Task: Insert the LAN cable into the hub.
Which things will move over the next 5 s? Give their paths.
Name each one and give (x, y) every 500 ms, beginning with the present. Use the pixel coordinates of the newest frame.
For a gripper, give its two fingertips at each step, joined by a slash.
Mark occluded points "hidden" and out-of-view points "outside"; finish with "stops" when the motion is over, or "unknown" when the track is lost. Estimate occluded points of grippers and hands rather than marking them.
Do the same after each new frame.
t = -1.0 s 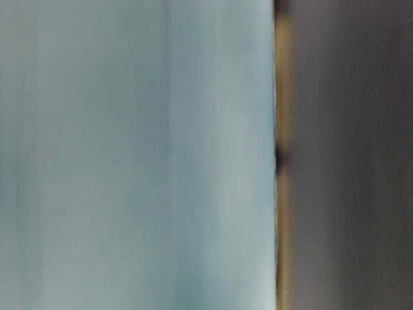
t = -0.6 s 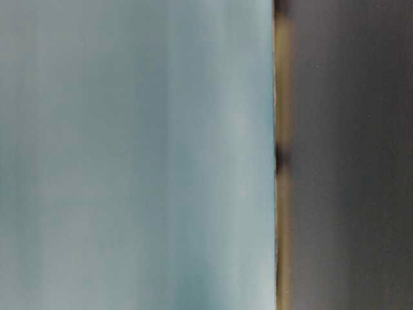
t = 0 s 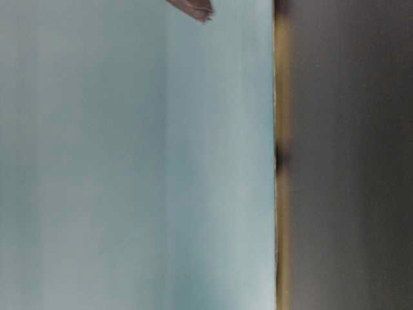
grey USB hub: hidden hidden hidden hidden (408, 268) (410, 266) (410, 268) (410, 269) (402, 267) (384, 260) (372, 256)
left gripper: outside outside outside outside (412, 282)/(400, 273) (412, 282)/(402, 271) (412, 282)/(403, 273) (412, 283)/(403, 274) (407, 279)/(395, 271) (396, 268)/(376, 261) (388, 260)/(364, 254)

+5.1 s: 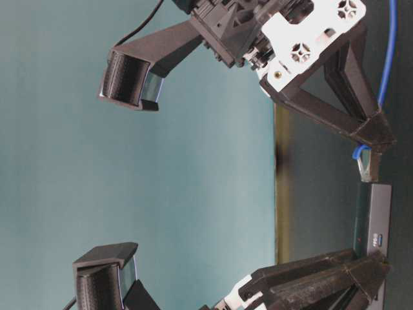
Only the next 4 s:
blue LAN cable: (383, 92) (389, 92) (396, 91) (402, 110) (403, 130) (399, 139) (399, 138) (400, 113) (406, 107)
grey USB hub: (372, 256) (368, 254) (370, 249) (378, 245) (384, 243) (376, 236) (374, 233) (375, 236) (406, 242)
left gripper: (388, 260)/(363, 254) (387, 259)/(361, 252) (388, 252)/(363, 245) (396, 246)/(371, 240) (402, 243)/(377, 235) (395, 231)/(370, 224) (393, 227)/(368, 220) (394, 227)/(368, 222) (398, 231)/(368, 223)
right gripper: (390, 147)/(379, 144) (397, 148)/(385, 145) (399, 149)/(387, 145) (409, 147)/(398, 144) (412, 151)/(406, 147) (412, 152)/(407, 147) (412, 151)/(408, 147) (408, 157)/(396, 154) (407, 177)/(395, 170)

